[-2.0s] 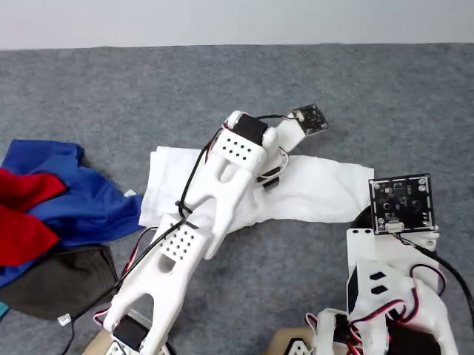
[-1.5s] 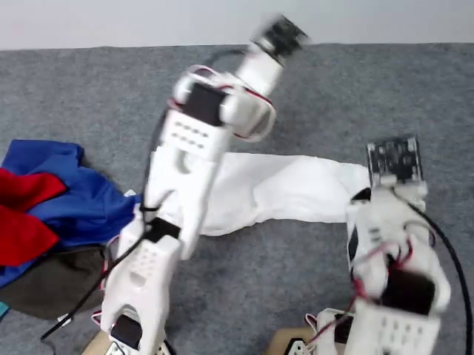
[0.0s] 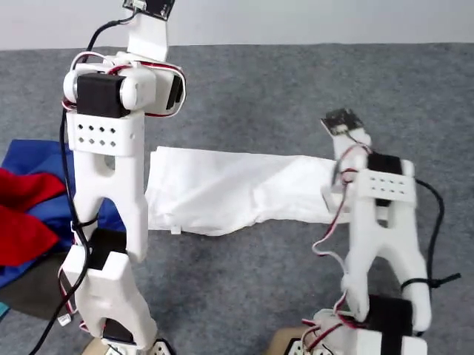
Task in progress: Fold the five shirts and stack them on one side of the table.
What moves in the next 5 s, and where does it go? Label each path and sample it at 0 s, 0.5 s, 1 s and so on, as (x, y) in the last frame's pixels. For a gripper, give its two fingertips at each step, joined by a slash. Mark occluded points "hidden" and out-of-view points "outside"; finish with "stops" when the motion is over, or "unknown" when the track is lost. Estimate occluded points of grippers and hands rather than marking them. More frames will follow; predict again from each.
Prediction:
left gripper: (148, 118)/(139, 118) (148, 118)/(139, 118) (148, 118)/(139, 118) (148, 118)/(139, 118) (143, 117)/(134, 116) (127, 116)/(118, 115) (163, 149)/(129, 152) (164, 182)/(128, 178) (162, 195)/(128, 189) (170, 195)/(141, 189) (167, 186)/(160, 184)
right gripper: (348, 200)/(355, 197) (323, 206)/(330, 204) (307, 207)/(314, 204) (291, 208)/(298, 205) (283, 194)/(290, 191) (261, 217)/(268, 212) (295, 177)/(304, 175) (370, 185)/(378, 186) (393, 189)/(401, 190) stops

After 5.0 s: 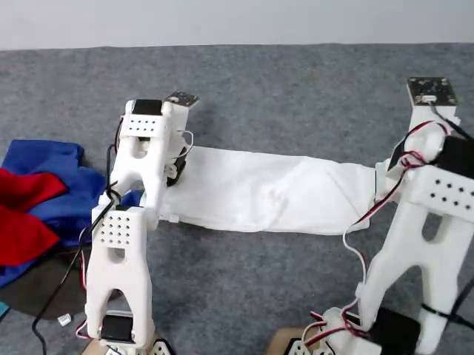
white shirt: (260, 192) (280, 190) (299, 189) (319, 188) (318, 191) (312, 201) (310, 206) stops
left gripper: (167, 186)/(160, 184) (218, 190)/(212, 188) (270, 195)/(263, 191) (321, 200)/(315, 195) (335, 209)/(330, 203) (343, 216)/(330, 203) (286, 167)/(273, 159) (192, 130)/(182, 127) (134, 145)/(126, 143) (116, 164)/(107, 162) (120, 166)/(111, 165)
right gripper: (394, 188)/(403, 189) (404, 194)/(413, 196) (413, 200)/(422, 202) (423, 206)/(432, 209) (423, 206)/(432, 209) (420, 208)/(429, 211) (413, 212)/(422, 214) (382, 205)/(391, 207) (358, 187)/(368, 189) (353, 177)/(368, 180) (357, 180)/(377, 184)

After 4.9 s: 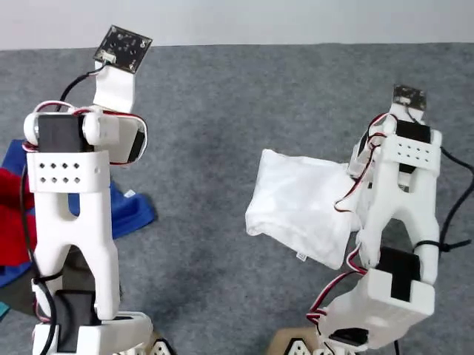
white shirt: (310, 206) (310, 206) (310, 206) (310, 206) (314, 200) (319, 193) (319, 196) stops
right gripper: (357, 180)/(378, 184) (356, 180)/(372, 184) (355, 181)/(366, 183) (353, 181)/(361, 183) (361, 170)/(369, 171) (374, 157)/(385, 158) (367, 173)/(386, 175) (354, 199)/(379, 200) (346, 220)/(376, 221) (360, 218)/(385, 220) (352, 164)/(363, 165)

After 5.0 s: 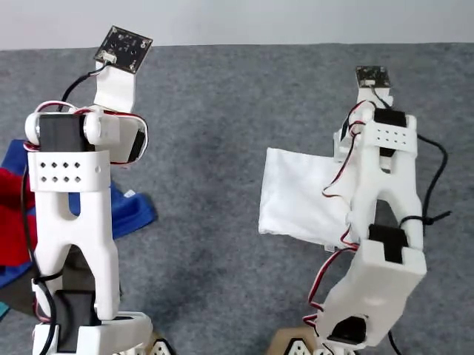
right gripper: (352, 164)/(363, 165) (358, 176)/(368, 177) (376, 173)/(386, 175) (373, 172)/(385, 174) (360, 196)/(379, 198) (351, 236)/(369, 237) (328, 217)/(342, 216) (287, 216)/(300, 211) (303, 200)/(318, 197) (334, 195)/(365, 202) (330, 202)/(373, 215)

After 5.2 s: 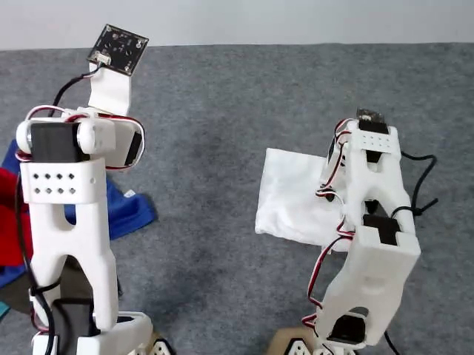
white shirt: (316, 200) (320, 199) (344, 183) (368, 167) (367, 170) (367, 170) (367, 170) (367, 169) (364, 167) (392, 170) (460, 205)
right gripper: (329, 200)/(372, 212) (335, 202)/(376, 214) (362, 186)/(392, 188) (388, 169)/(408, 163) (386, 146)/(407, 152) (381, 166)/(415, 186) (371, 178)/(408, 200) (366, 184)/(398, 205) (365, 182)/(382, 196) (398, 179)/(410, 188) outside

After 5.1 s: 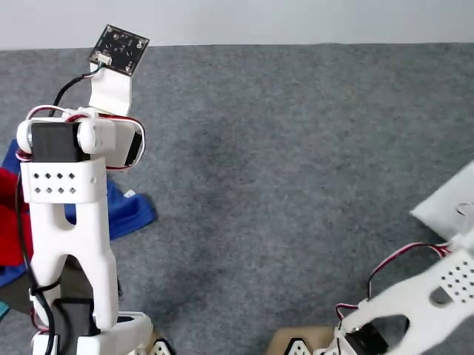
white shirt: (473, 212) (473, 235) stops
left gripper: (117, 169)/(108, 168) (117, 169)/(108, 168) (117, 169)/(108, 168) (117, 169)/(108, 168) (117, 169)/(108, 168) (117, 169)/(108, 168) (117, 169)/(108, 168) (117, 169)/(108, 168) (117, 169)/(108, 168) (110, 175)/(101, 173) (10, 203)/(2, 205)
right gripper: outside outside outside outside outside outside outside outside outside (469, 161)/(473, 170) (405, 183)/(419, 189)

